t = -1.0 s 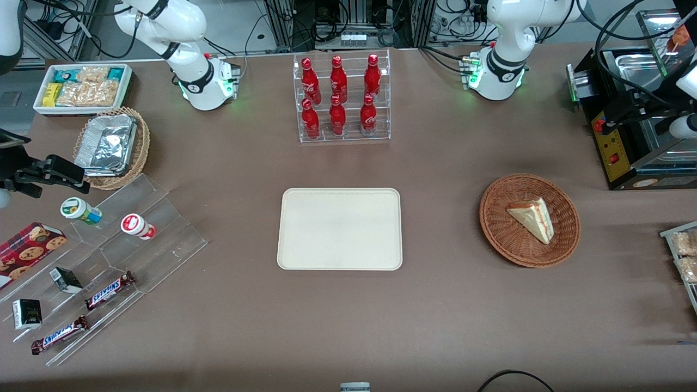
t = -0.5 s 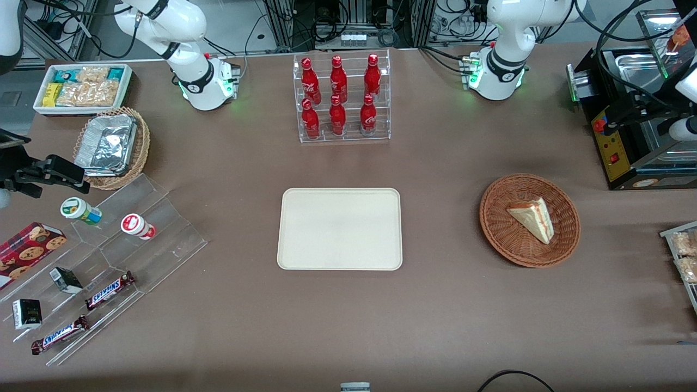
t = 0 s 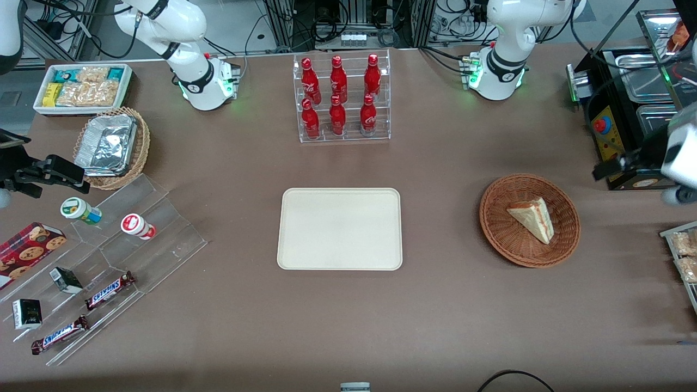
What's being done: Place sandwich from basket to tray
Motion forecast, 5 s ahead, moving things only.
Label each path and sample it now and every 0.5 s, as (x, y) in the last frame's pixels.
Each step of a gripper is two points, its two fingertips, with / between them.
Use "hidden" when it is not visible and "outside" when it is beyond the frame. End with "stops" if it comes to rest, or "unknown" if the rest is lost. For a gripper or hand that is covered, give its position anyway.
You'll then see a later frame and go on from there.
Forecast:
triangular sandwich: (534, 219) (534, 219) (534, 219) (534, 219) (534, 219) (534, 219) (537, 215) (521, 209) (452, 202) (397, 212) (381, 221)
gripper: (597, 175)/(638, 164) (564, 215)/(591, 193) (548, 223)/(568, 200) (537, 220)/(555, 198) (531, 218)/(547, 197) (530, 218)/(541, 202) (534, 213)/(539, 206) (521, 196)/(525, 193) (450, 182)/(455, 180) (392, 189)/(397, 189) (376, 204)/(381, 203)

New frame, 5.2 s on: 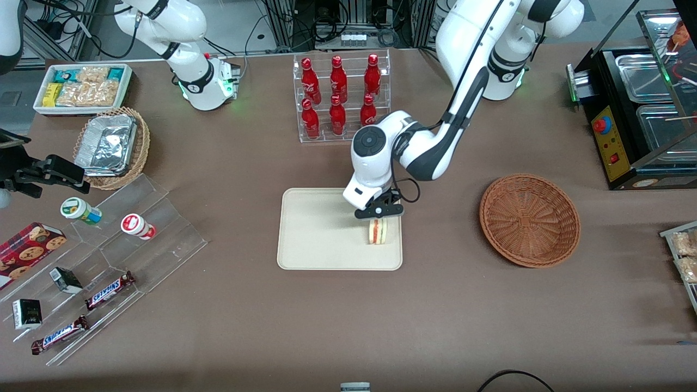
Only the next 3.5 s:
gripper: (376, 210)/(381, 209) (373, 216)/(377, 216) (364, 217)/(385, 214) (367, 211)/(400, 205) (417, 198)/(455, 189) (526, 169)/(570, 165) (561, 166)/(604, 160) (578, 166)/(621, 159)

